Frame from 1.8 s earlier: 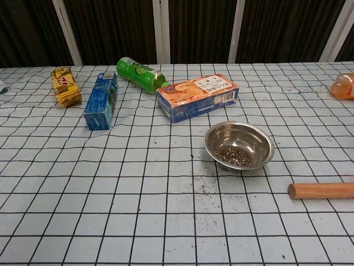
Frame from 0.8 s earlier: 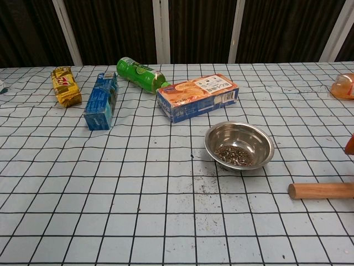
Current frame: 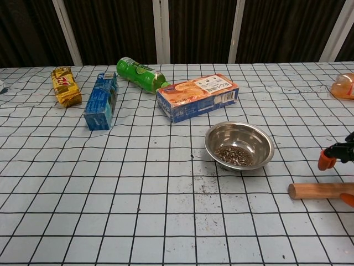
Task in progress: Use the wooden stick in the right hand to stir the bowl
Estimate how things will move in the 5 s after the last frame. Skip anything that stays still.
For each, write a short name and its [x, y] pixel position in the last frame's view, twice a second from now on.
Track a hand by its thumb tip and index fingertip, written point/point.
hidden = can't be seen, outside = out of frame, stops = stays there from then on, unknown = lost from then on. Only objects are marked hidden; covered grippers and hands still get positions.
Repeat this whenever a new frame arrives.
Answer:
wooden stick: [322, 191] [322, 191] [322, 191] [322, 191] [322, 191] [323, 192] [324, 191] [324, 190] [325, 184] [332, 131] hidden
right robot hand: [341, 196]/[321, 168] [331, 202]/[313, 175] [319, 203]/[302, 176] [314, 204]/[299, 181] [309, 202]/[296, 182] [307, 200]/[295, 183] [309, 200]/[297, 183] [309, 198]/[297, 180] [312, 190]/[300, 172] [327, 139]/[315, 121] outside

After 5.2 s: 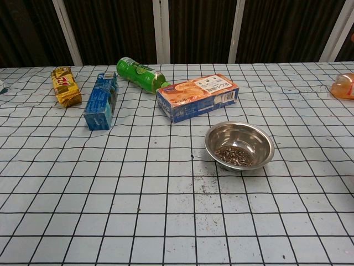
wooden stick: hidden [348, 110] [304, 63] [283, 67] [269, 75] [260, 86] [257, 94] [255, 83] [249, 94] [250, 86] [281, 59]
right robot hand: outside outside [335, 0]/[318, 0] [308, 8]/[289, 17] [288, 22]/[272, 31] [273, 39]/[260, 46] [268, 49]/[256, 54] [268, 36]/[254, 42] [258, 49]/[246, 54] [260, 39]/[247, 44] [308, 0]/[292, 0]

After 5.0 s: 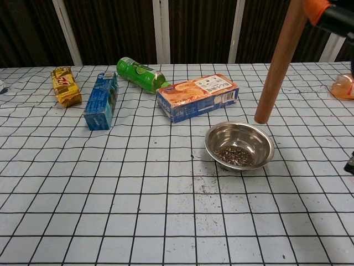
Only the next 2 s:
wooden stick: [281, 59] hidden hidden [349, 139] [345, 163]
right robot hand: [308, 0]/[292, 0] outside outside [353, 151]/[347, 131] [353, 175]/[338, 156]

